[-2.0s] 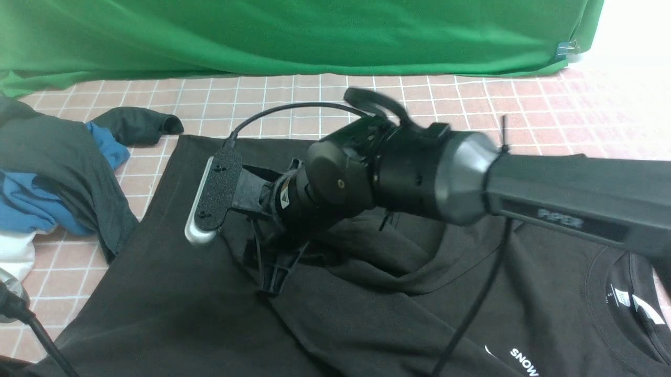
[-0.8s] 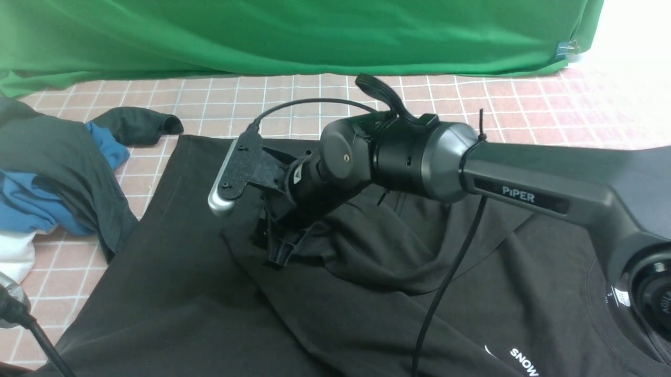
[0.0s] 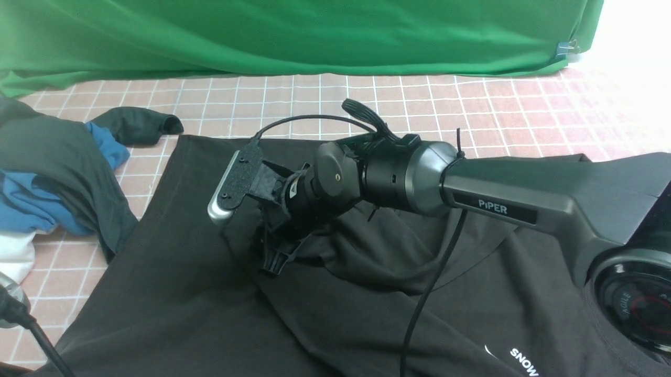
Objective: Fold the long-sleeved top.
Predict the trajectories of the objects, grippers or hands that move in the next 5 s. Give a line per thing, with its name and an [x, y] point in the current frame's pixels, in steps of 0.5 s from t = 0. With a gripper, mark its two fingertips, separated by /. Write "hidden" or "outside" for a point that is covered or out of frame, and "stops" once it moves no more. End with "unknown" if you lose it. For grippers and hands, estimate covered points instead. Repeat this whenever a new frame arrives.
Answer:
robot's right gripper: [258, 250]/[271, 222] [272, 231]/[276, 224] [264, 198]/[267, 191] [256, 204]/[259, 198] [254, 214]/[261, 197] [253, 201]/[254, 197] [216, 201]/[218, 196] [210, 242]/[212, 237] [204, 334]/[227, 290] [210, 321]/[246, 287] [195, 334]/[229, 301]

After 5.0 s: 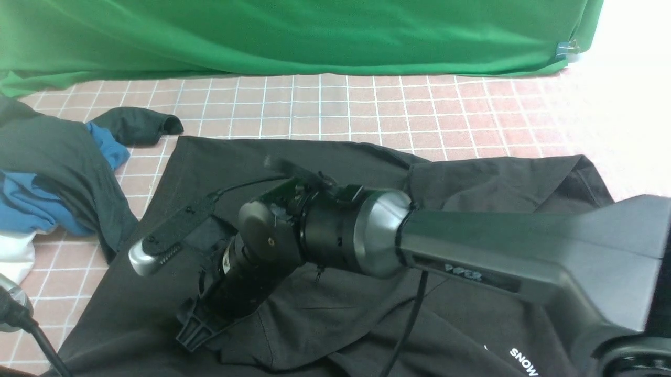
robot's right gripper: [195, 334]/[229, 301] [214, 322]/[219, 316] [170, 277]/[175, 272] [158, 292]/[172, 278] [243, 251]/[257, 230] [521, 126]/[530, 123] [546, 197]/[554, 197] [569, 175]/[578, 175] outside outside outside

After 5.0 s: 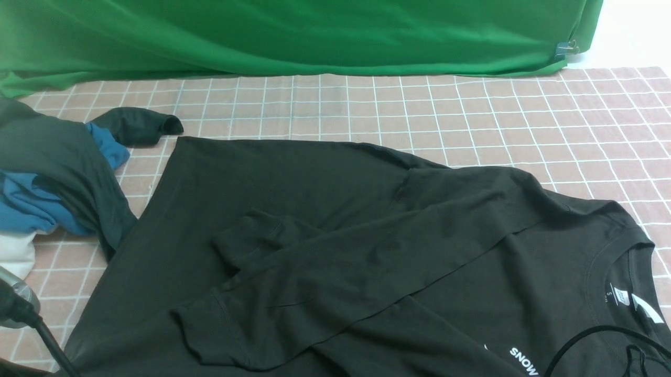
black long-sleeved top: [366, 273] [366, 273] [371, 268] [378, 255] [383, 239] [389, 223] stops
robot's left gripper: outside outside [62, 332]/[67, 335] [118, 220]/[122, 222] [157, 163]/[161, 165] [154, 149]/[157, 151] [154, 148]/[158, 151] [137, 124]/[165, 140] [178, 113]/[179, 113] [244, 153]/[245, 154] [243, 142]/[246, 146]
robot's right gripper: outside outside [636, 376]/[638, 373] [646, 228]/[650, 226] [622, 212]/[625, 211] [608, 188]/[611, 186] [594, 168]/[631, 155] [454, 194]/[456, 193] [414, 174]/[415, 174] [436, 99]/[439, 98] [465, 201]/[468, 199]

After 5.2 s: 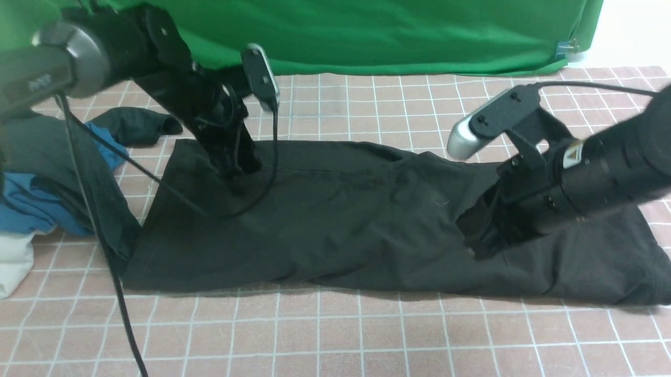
black long-sleeved top: [389, 222] [389, 222] [388, 219] [379, 202] [382, 207] [382, 207] [382, 207] [382, 207] [382, 207] [400, 211] [437, 218]
robot's left gripper: [250, 148]/[254, 165] [252, 165]/[253, 184] [247, 147]/[247, 149] [230, 100]/[230, 102] [229, 106]/[237, 130] [217, 56]/[221, 60] [257, 153]/[258, 154] [258, 155]/[259, 156] [258, 154]/[259, 156] [251, 159]/[252, 160] [227, 169]/[228, 170]
robot's right gripper: [466, 226]/[469, 223] [459, 245]/[463, 242] [458, 242]/[462, 238] [457, 234]/[461, 230] [482, 232]/[494, 225] [610, 213]/[653, 217] [594, 227]/[645, 236] [593, 231]/[643, 240] [600, 238]/[651, 248] [603, 240]/[612, 241] outside

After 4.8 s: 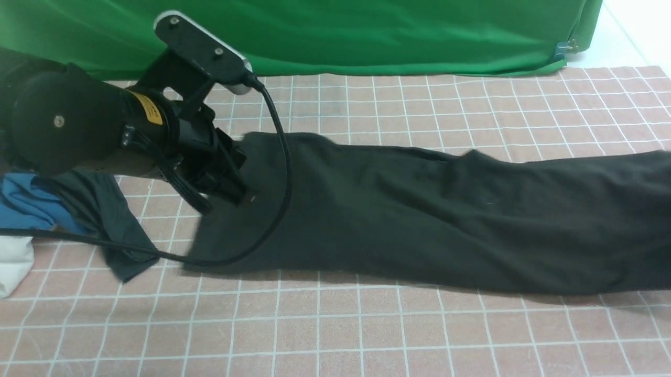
black long-sleeved top: [437, 218] [436, 219] [436, 219] [436, 219] [436, 218] [434, 217] [441, 218] [437, 211] [426, 197] [404, 192] [367, 201]
robot's left gripper: [234, 161]/[235, 162] [229, 173]/[241, 180] [252, 125]/[272, 138] [254, 136]/[272, 150] [265, 140]/[266, 141] [246, 110]/[247, 111] [231, 111]/[241, 121] [205, 54]/[222, 63] outside outside [114, 120]/[116, 121]
robot's right gripper: outside outside outside outside outside outside outside outside [655, 46]/[661, 51] [431, 32]/[437, 36] [303, 80]/[310, 83]

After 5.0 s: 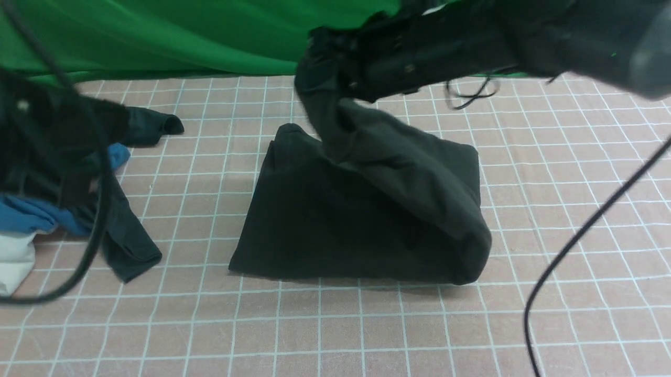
black long-sleeved top: [367, 201] [360, 207] [355, 213] stops
robot's left gripper: [114, 120]/[116, 121] [111, 136]/[113, 137] [150, 180]/[154, 182] [206, 233]/[236, 239] [212, 243]/[255, 238] [213, 211]/[257, 204] [219, 245]/[261, 239] [235, 233]/[241, 233] [224, 167]/[229, 168] [218, 200]/[223, 202] [197, 193]/[229, 209]
robot's right gripper: [303, 80]/[310, 83] [252, 111]/[278, 121] [378, 107]/[396, 104] [433, 236]/[440, 234] [439, 258]/[446, 255] [438, 256]/[445, 253] [436, 253]/[443, 250] [436, 249]/[443, 246] [443, 234]/[453, 230] [444, 278]/[454, 273] [463, 197]/[482, 193]

